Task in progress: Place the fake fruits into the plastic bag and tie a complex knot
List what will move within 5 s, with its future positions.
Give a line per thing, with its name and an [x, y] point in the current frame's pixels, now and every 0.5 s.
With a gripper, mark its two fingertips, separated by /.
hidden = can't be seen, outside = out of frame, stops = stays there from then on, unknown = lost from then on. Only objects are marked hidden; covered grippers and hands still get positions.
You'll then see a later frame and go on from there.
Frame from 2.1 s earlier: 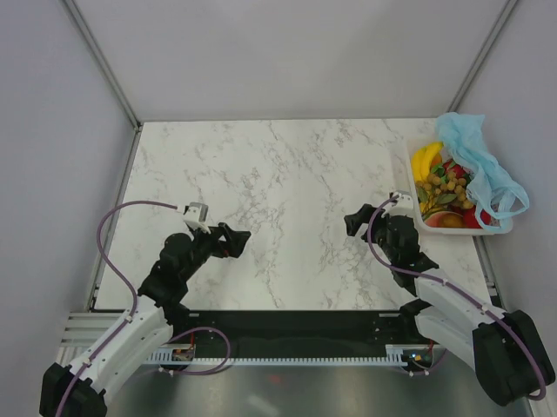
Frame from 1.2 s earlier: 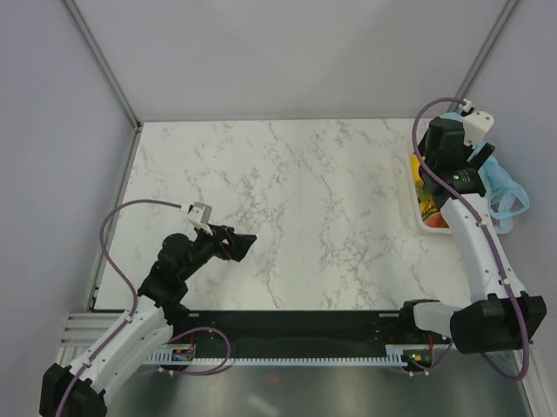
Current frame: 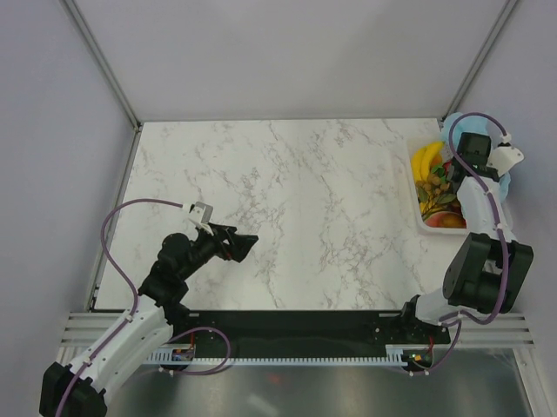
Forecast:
light blue plastic bag: [477, 165] [431, 139] [332, 176] [292, 215] [291, 215] [290, 216] [287, 225] [290, 226] [286, 229] [282, 227] [282, 226]
left gripper: [259, 237]/[239, 262] [259, 237]/[239, 262] [254, 234]/[238, 259] [246, 229]/[235, 255] [245, 229]/[235, 254] [247, 230]/[237, 253] [248, 228]/[238, 252] [251, 231]/[239, 253] [256, 235]/[243, 255] [265, 233]/[249, 251] [268, 225]/[251, 240]
right gripper: [466, 174]/[473, 175] [418, 154]/[422, 157] [336, 186]/[339, 202] [287, 201]/[294, 232] [274, 184]/[286, 211] [278, 191]/[283, 202] [286, 194]/[290, 211] [285, 193]/[292, 217] [292, 208]/[297, 223] stops

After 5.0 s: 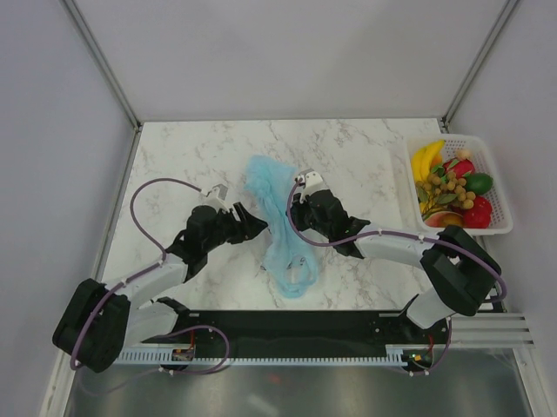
light blue plastic bag: [282, 226] [283, 224] [280, 213] [275, 214] [271, 217] [272, 216] [275, 218] [282, 221] stops
left gripper: [268, 224]/[252, 239] [270, 214]/[265, 219] [242, 213]/[240, 215] [235, 210]/[228, 219] [240, 201]/[228, 215] [248, 191]/[237, 206] [254, 194]/[244, 210] [267, 201]/[256, 216] [270, 201]/[259, 218] [268, 202]/[262, 219] [250, 199]/[247, 210]
right gripper: [292, 211]/[296, 226] [292, 211]/[295, 223] [307, 199]/[310, 206] [302, 202]/[309, 211] [292, 199]/[303, 212] [285, 187]/[295, 199] [281, 185]/[291, 195] [285, 190]/[295, 199] [287, 192]/[296, 200] [289, 191]/[297, 199] [303, 188]/[309, 194]

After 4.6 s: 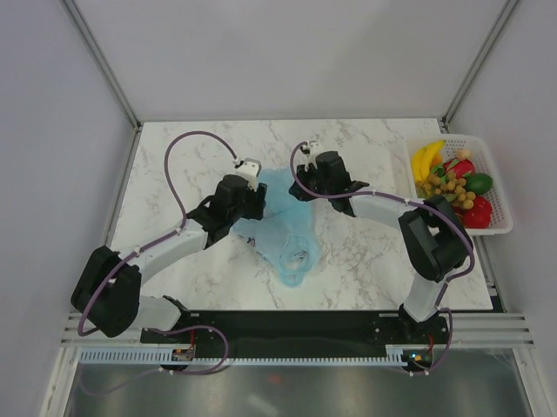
light blue plastic bag: [280, 223] [285, 220] [291, 217] [293, 217] [293, 217] [293, 217] [293, 217] [296, 214] stops
left gripper: [266, 202]/[262, 219] [245, 198]/[241, 207] [237, 193]/[231, 202] [260, 202]/[253, 217] [281, 217]/[272, 232] [299, 223]/[290, 236] [312, 220]/[307, 230] [292, 222]/[288, 228] [262, 225]/[258, 228] [265, 226]/[261, 230] [267, 225]/[264, 229]
right gripper: [289, 191]/[297, 199] [308, 186]/[314, 192] [322, 182]/[328, 190] [327, 182]/[335, 195] [326, 204]/[332, 213] [325, 220]/[330, 227] [327, 218]/[332, 226] [337, 213]/[340, 221] [350, 207]/[351, 214] [323, 210]/[333, 225] [310, 208]/[316, 237]

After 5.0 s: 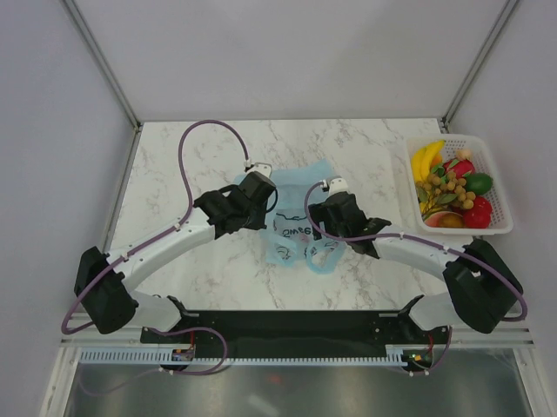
light blue plastic bag: [296, 210] [294, 196] [293, 196] [292, 196] [292, 195] [289, 192] [283, 190] [280, 190] [274, 195] [275, 201] [271, 197]
left gripper: [267, 225]/[264, 228] [256, 226]/[252, 229] [261, 222]/[259, 231] [266, 220]/[265, 234] [268, 222]/[266, 232] [260, 223]/[256, 227] [243, 228]/[238, 232] [232, 226]/[228, 230] [226, 232]/[221, 234] [234, 237]/[225, 239] [242, 219]/[209, 225]
right gripper: [309, 208]/[315, 238] [335, 214]/[339, 220] [338, 213]/[342, 219] [339, 212]/[342, 218] [335, 215]/[339, 221] [337, 215]/[340, 221] [353, 206]/[356, 212] [349, 195]/[351, 202] [320, 184]/[327, 197] [312, 201]/[319, 214] [297, 182]/[302, 209]

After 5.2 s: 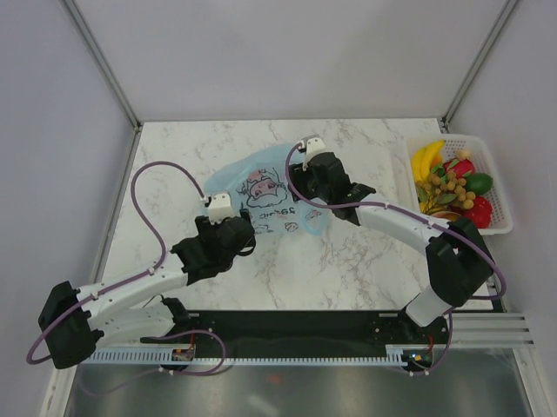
light blue plastic bag: [268, 194] [265, 198] [265, 200] [265, 201] stops
left gripper: [245, 209]/[199, 217] [239, 194]/[188, 202] [265, 176]/[208, 168] [270, 175]/[231, 169] [271, 179]/[244, 175] [271, 184]/[254, 183] [271, 190]/[264, 191] [273, 190]/[268, 192] [276, 190]/[272, 192] stops
right gripper: [289, 169]/[294, 202] [292, 170]/[298, 202] [292, 170]/[301, 201] [292, 170]/[300, 199] [289, 168]/[298, 194] [285, 166]/[294, 188] [280, 165]/[291, 182] [307, 154]/[317, 170] [387, 167]/[409, 192] [419, 178]/[441, 205] [426, 184]/[443, 208]

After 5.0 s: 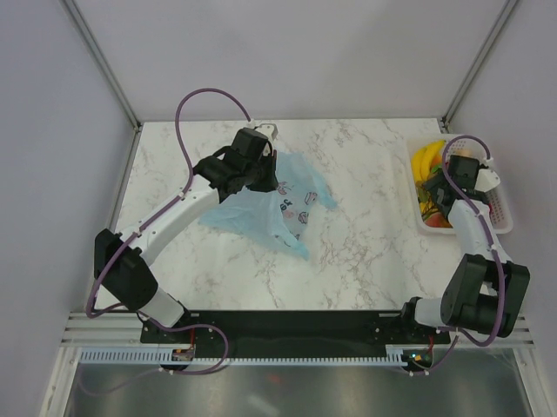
light blue plastic bag: [268, 204] [268, 204] [268, 204] [266, 204] [263, 205] [261, 206] [254, 207] [253, 207] [254, 207] [258, 207] [264, 206]
tan longan bunch with leaves: [446, 191] [447, 180] [380, 152] [324, 188] [290, 207] [275, 193] hidden [252, 193] [252, 193] [255, 193] [263, 194]
left gripper: [278, 187]/[274, 189] [278, 187]/[274, 189] [278, 188]/[274, 190] [275, 191]/[271, 194] [272, 196]/[267, 199] [270, 199]/[266, 201] [265, 196]/[260, 198] [264, 195]/[260, 198] [264, 196]/[260, 198] [267, 196]/[263, 198] [275, 193]/[271, 196]
right gripper: [426, 183]/[443, 208] [433, 192]/[438, 198] [381, 168]/[384, 174] [332, 200]/[334, 205] [299, 219]/[302, 222] [276, 199]/[278, 203] [266, 191]/[270, 207] [289, 185]/[293, 200] [303, 185]/[307, 197] [321, 183]/[323, 192] [346, 174]/[347, 186]

